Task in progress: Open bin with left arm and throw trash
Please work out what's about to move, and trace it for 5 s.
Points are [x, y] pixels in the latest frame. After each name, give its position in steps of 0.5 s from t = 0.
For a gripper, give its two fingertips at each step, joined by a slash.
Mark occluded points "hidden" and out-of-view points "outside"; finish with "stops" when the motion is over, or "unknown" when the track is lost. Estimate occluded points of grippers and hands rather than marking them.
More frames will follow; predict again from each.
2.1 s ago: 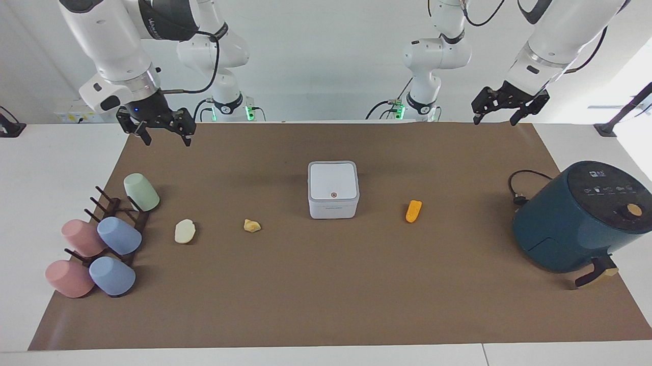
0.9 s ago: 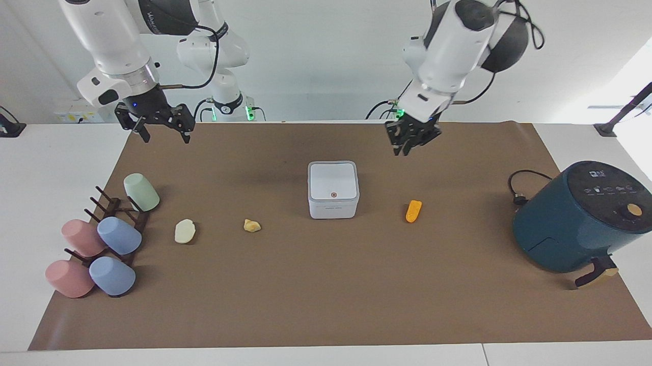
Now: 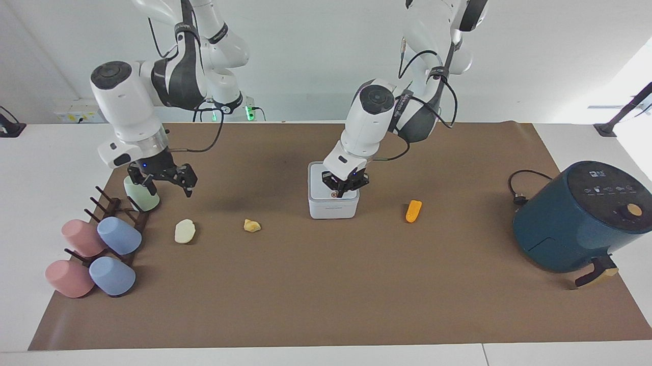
cream-white scrap: [184, 231] [184, 231] [184, 231] [184, 231] [185, 232] [196, 205] [270, 190] [315, 183] [325, 183] [330, 189] [333, 197]
robot's left gripper: [339, 196]/[339, 196] [336, 195]/[336, 195] [334, 196]/[334, 196] [333, 196]/[333, 196] [335, 195]/[335, 195] [365, 168]/[366, 168] [427, 161]/[434, 162] [413, 185]/[442, 193] [410, 207]/[437, 217] [406, 212]/[432, 221] [412, 216]/[422, 220]
robot's right gripper: [155, 193]/[188, 194] [169, 227]/[200, 227] [166, 236]/[196, 234] [171, 237]/[199, 234] [182, 236]/[189, 235] [196, 205]/[199, 205] [278, 189]/[281, 189] [320, 184]/[323, 184] [313, 184]/[330, 184] [306, 181]/[335, 181] [255, 206]/[286, 203]

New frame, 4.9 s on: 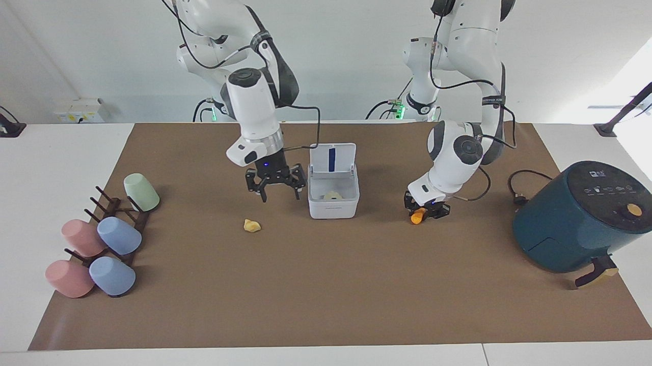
small yellow lump: [252, 226] [252, 226] [252, 226] [252, 224] hidden hidden hidden [333, 195] stops
orange oblong piece: [419, 215] [416, 206] [357, 185] [339, 188] [329, 194] [327, 200] stops
robot's left gripper: [410, 215]/[424, 220] [412, 208]/[422, 210] [349, 188]/[360, 191] [332, 190]/[342, 193] [326, 188]/[346, 194] [361, 194]/[391, 199] [460, 176]/[491, 179] [480, 130]/[514, 131] [481, 133]/[516, 134] stops
robot's right gripper: [268, 200]/[298, 198] [229, 228]/[260, 221] [238, 240]/[264, 231] [251, 234]/[258, 231] [250, 224]/[251, 224] [253, 218]/[253, 218] [314, 196]/[314, 196] [329, 192]/[335, 193] [301, 186]/[329, 190] [236, 198]/[266, 200] [193, 194]/[225, 196]

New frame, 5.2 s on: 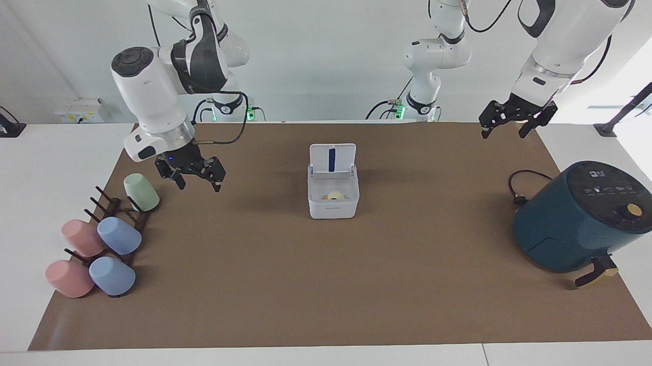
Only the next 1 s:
robot's right gripper: [184, 187]/[216, 189] [159, 164]/[194, 166] [163, 156]/[198, 158]

